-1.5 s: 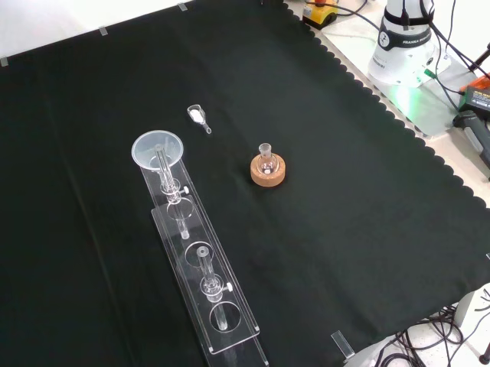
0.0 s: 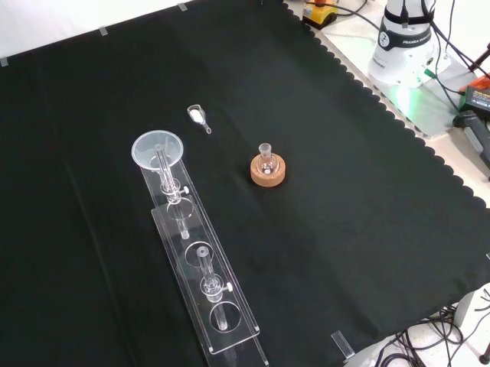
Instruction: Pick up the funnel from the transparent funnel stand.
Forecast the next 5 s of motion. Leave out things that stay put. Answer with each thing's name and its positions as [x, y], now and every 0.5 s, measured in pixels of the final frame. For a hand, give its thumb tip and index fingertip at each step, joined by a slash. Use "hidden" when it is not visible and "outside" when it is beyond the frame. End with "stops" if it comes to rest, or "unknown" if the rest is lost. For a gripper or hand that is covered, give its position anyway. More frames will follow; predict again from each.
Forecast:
five-fingered robot hand: outside outside [263, 18]/[187, 0] [247, 48]/[166, 15] [218, 75]/[136, 46] [195, 93]/[114, 71] [172, 111]/[92, 95] [188, 138]/[112, 118] [200, 148]/[125, 135] [182, 146]/[100, 138] [189, 160]/[105, 156]

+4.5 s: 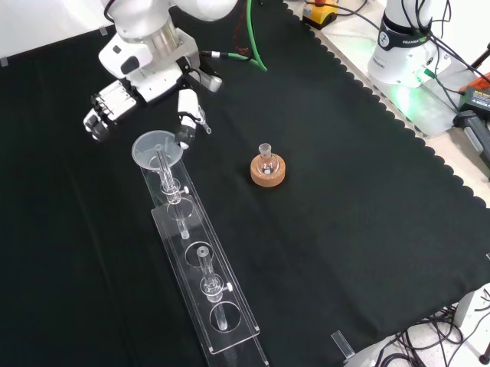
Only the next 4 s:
translucent plastic funnel: [158, 154] [158, 154] [158, 154] [158, 154] [158, 154] [154, 148] [156, 120] [160, 87] [204, 31]
five-fingered robot hand: [182, 146]/[100, 138] [189, 160]/[105, 156] [194, 173]/[111, 171] [191, 171]/[113, 165] [186, 174]/[124, 164] [180, 169]/[123, 151] [182, 143]/[125, 120] [187, 112]/[127, 85] [230, 51]/[173, 26]

